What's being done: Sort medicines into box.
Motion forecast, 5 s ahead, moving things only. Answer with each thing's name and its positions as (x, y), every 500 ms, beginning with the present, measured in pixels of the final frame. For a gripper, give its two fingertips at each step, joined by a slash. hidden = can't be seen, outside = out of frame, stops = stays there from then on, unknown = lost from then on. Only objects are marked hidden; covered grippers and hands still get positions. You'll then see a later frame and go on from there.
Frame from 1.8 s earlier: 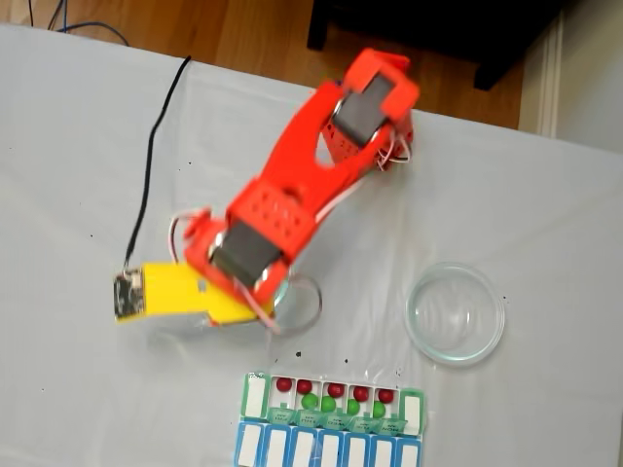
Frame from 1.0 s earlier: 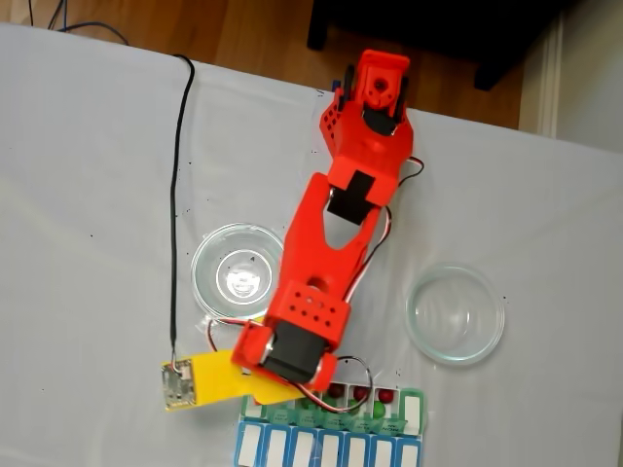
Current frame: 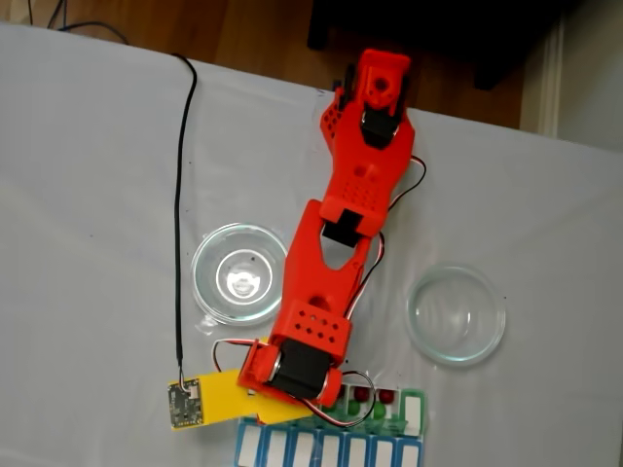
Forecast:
robot gripper: (272, 387)/(270, 401) (275, 390)/(274, 404) (277, 391)/(275, 406) (278, 391)/(275, 408) (278, 391)/(275, 410) (278, 392)/(277, 409) (295, 390)/(294, 406) (335, 385)/(337, 400) (386, 430)/(390, 441) (394, 436)/(397, 445) (390, 433)/(394, 440)

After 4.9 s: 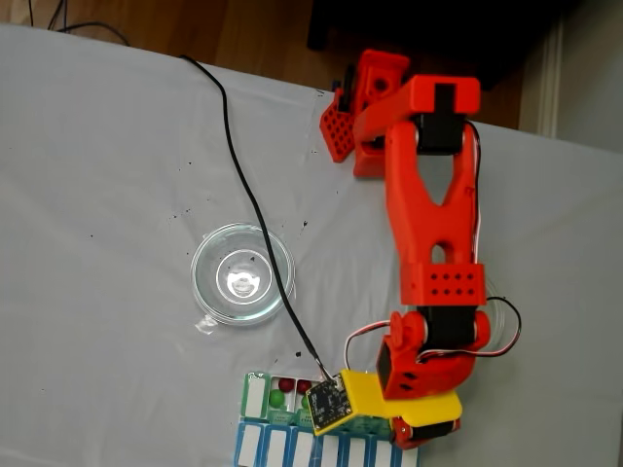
robot gripper: (390, 435)/(394, 443) (388, 423)/(391, 431) (385, 411)/(388, 418) (380, 405)/(382, 412) (364, 419)/(366, 427) (349, 434)/(350, 443) (358, 431)/(360, 439) (364, 425)/(367, 433) (362, 412)/(364, 420) (359, 406)/(361, 414) (351, 418)/(353, 426)

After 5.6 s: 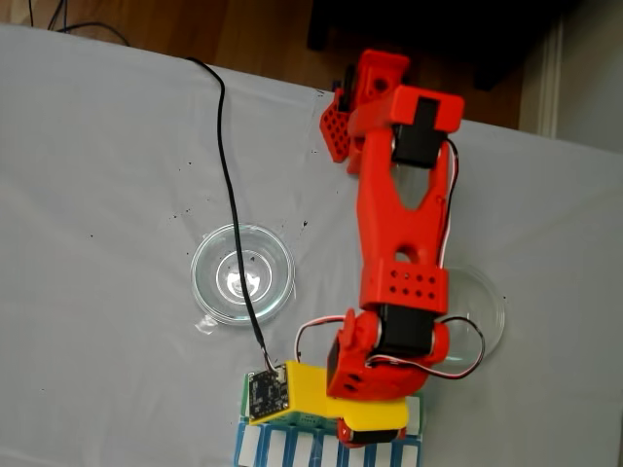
robot gripper: (342, 433)/(344, 441) (336, 421)/(338, 429) (334, 407)/(336, 414) (333, 398)/(335, 406) (330, 399)/(332, 407) (322, 418)/(324, 426) (313, 430)/(315, 438) (307, 427)/(309, 435) (309, 416)/(311, 424) (310, 406)/(312, 413) (303, 401)/(305, 409)

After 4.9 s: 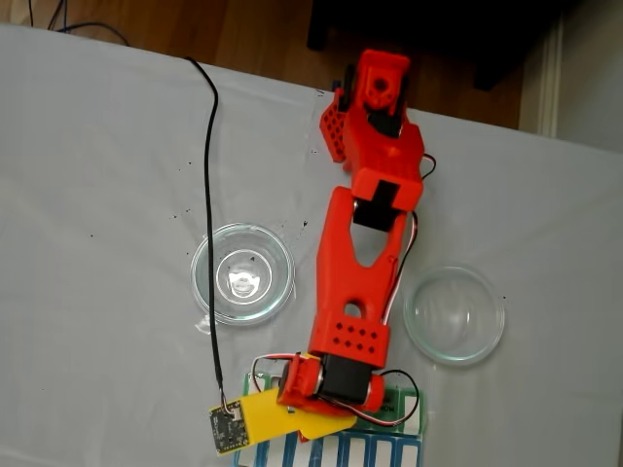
robot gripper: (307, 400)/(309, 408) (290, 408)/(291, 416) (273, 416)/(274, 424) (267, 423)/(268, 431) (276, 426)/(277, 434) (283, 411)/(284, 419) (284, 399)/(285, 407) (283, 393)/(284, 401) (283, 390)/(284, 398) (305, 352)/(306, 360) (338, 261)/(342, 267)

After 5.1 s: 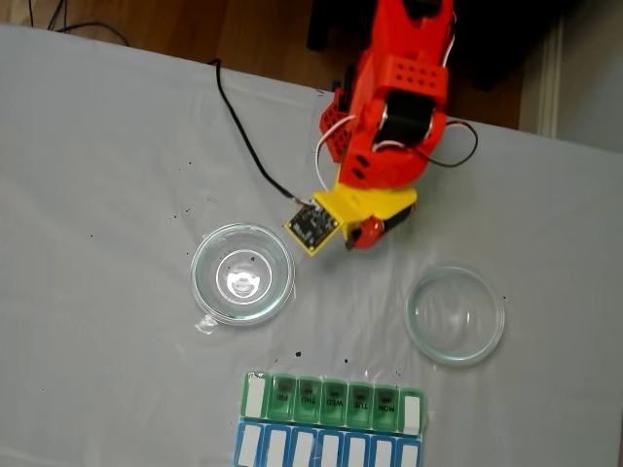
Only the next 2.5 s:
robot gripper: (345, 243)/(349, 248) (353, 227)/(358, 231) (346, 238)/(350, 244) stops

